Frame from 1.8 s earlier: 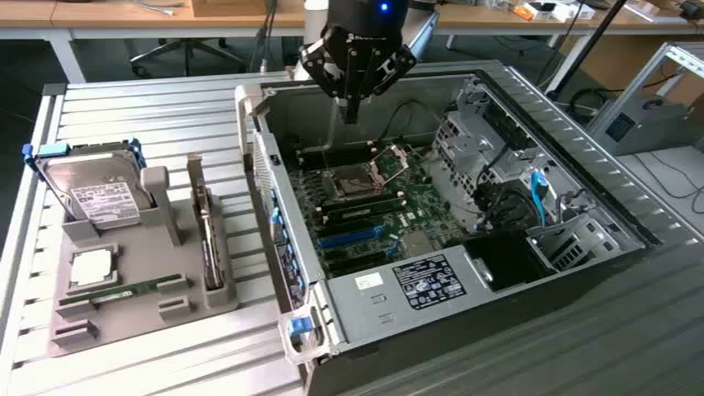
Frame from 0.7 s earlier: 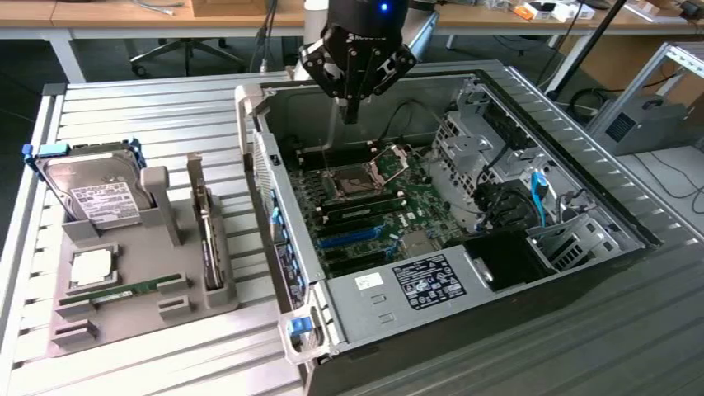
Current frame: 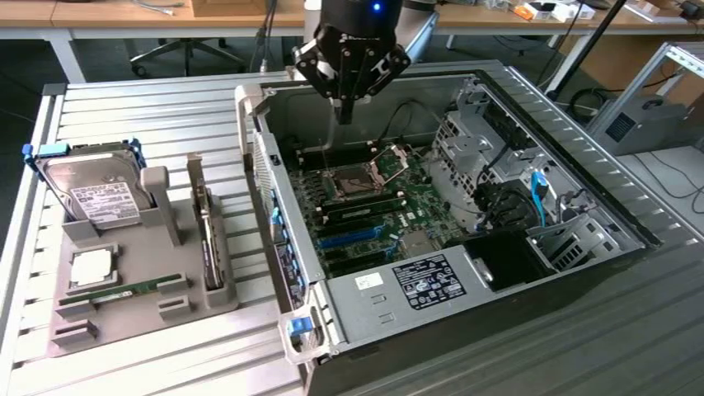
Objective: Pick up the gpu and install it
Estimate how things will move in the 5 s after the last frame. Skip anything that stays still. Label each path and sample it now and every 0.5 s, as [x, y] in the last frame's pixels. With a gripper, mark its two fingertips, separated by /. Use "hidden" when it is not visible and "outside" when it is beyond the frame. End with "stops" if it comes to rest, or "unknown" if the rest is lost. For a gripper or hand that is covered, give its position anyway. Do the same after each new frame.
gripper: [317, 114]/[317, 114] [304, 116]/[303, 116] [285, 119]/[285, 119] [273, 122]/[272, 122] [250, 126]/[250, 126] [231, 129]/[231, 129] [206, 134]/[205, 134] [188, 137]/[188, 137] [170, 140]/[169, 141] stops

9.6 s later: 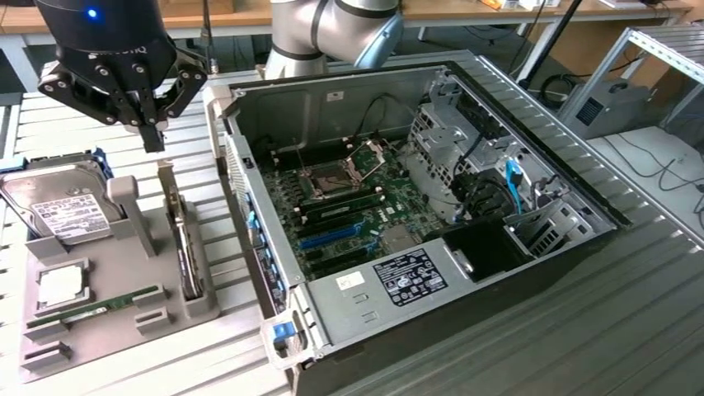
gripper: [156, 143]/[156, 143] [156, 143]/[156, 143] [156, 143]/[156, 143] [156, 143]/[156, 143] [156, 143]/[156, 143] [156, 144]/[156, 144] [157, 145]/[156, 145] [157, 147]/[156, 147] [158, 150]/[157, 150] [159, 156]/[158, 157] [160, 165]/[160, 165]

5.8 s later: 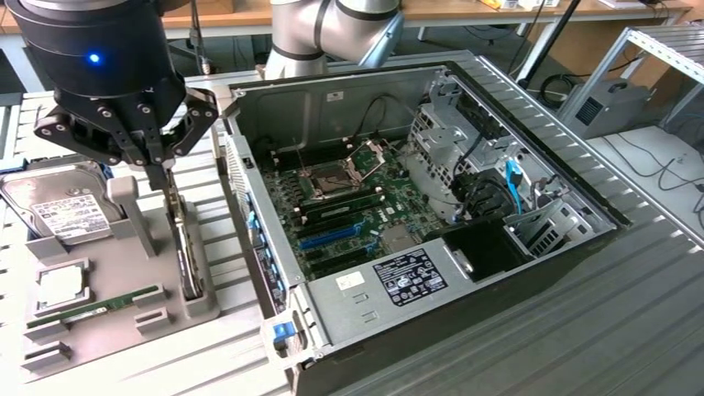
gripper: [163, 180]/[162, 180] [163, 182]/[162, 182] [164, 184]/[163, 184] [164, 186]/[163, 186] [163, 182]/[163, 183] [162, 175]/[161, 175] [161, 172]/[161, 172] [161, 172]/[161, 172] [161, 172]/[161, 172] [169, 171]/[152, 174] [182, 168]/[139, 175]

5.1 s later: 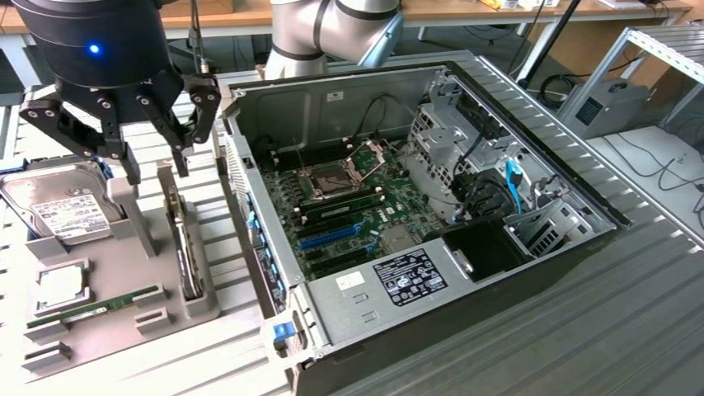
gripper: [182, 168]/[139, 175] [183, 173]/[141, 180] [185, 180]/[144, 187] [187, 186]/[147, 193] [189, 191]/[149, 198] [191, 197]/[152, 204] [192, 203]/[155, 210] [195, 211]/[158, 218] [197, 218]/[161, 226] [198, 222]/[163, 230] [198, 224]/[164, 231]

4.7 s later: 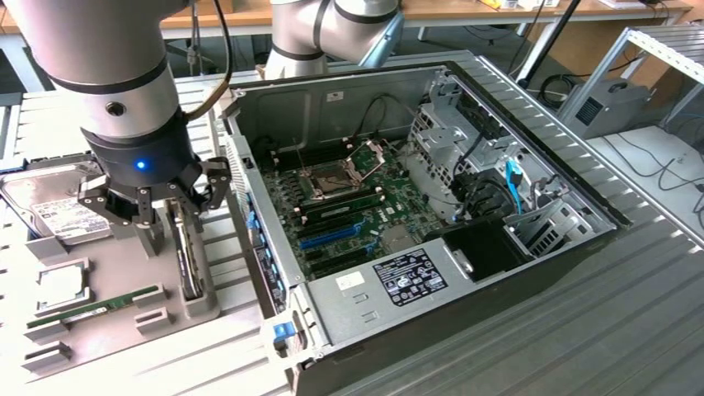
gripper: [199, 223]/[164, 231] [197, 224]/[162, 231] [194, 226]/[159, 233] [195, 229]/[160, 236] [196, 234]/[163, 241] [198, 239]/[165, 246] stops

